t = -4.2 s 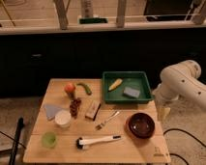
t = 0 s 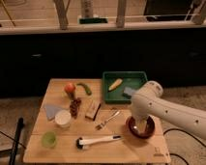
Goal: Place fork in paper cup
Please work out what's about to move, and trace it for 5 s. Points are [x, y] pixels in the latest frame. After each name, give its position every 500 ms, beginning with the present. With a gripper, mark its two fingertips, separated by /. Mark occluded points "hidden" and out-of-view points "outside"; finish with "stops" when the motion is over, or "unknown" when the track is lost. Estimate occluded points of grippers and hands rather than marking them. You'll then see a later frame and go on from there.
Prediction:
robot's right gripper: [140, 132]/[129, 110] [138, 132]/[126, 111] [135, 132]/[123, 112] [133, 131]/[120, 111] [128, 126]/[111, 108] [119, 128]/[103, 112] [116, 129]/[102, 113] [116, 130]/[103, 115] [115, 129]/[102, 114] [111, 126]/[105, 119] [108, 123]/[107, 122]

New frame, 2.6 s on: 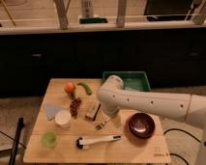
metal fork: [107, 121] [107, 121] [107, 121] [107, 121] [107, 121] [107, 121] [107, 121] [104, 120] [99, 118] [94, 117] [88, 115]
robot's right gripper: [118, 128]/[102, 112] [116, 129]/[102, 113] [117, 130]/[103, 115] [115, 129]/[102, 115] [110, 125]/[105, 120] [108, 123]/[107, 122] [108, 123]/[107, 122] [106, 119]/[105, 118] [101, 119]/[100, 118] [93, 118]/[92, 117] [89, 117]/[88, 116]

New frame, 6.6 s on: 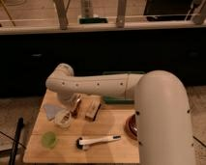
metal fork: [72, 110] [70, 109] [67, 108] [64, 107] [63, 108] [62, 110] [62, 111] [63, 111] [70, 105] [77, 99] [79, 97]
white paper cup: [63, 119] [63, 119] [63, 119] [63, 119] [63, 119] [63, 119] [63, 119] [63, 119] [63, 117] [62, 114] [63, 114]
robot's right gripper: [71, 112]/[70, 111] [70, 110]/[69, 110] [67, 110]/[65, 109] [63, 111]/[62, 110] [61, 112]/[60, 112] [61, 114]/[59, 114] [64, 115]/[58, 115] [71, 117]/[52, 114] [73, 117]/[51, 114] stops

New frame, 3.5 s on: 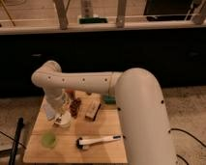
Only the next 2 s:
metal fork: [63, 111] [70, 105] [77, 99] [79, 97] [79, 97]
white paper cup: [63, 119] [63, 117] [62, 114] [63, 114] [64, 114]

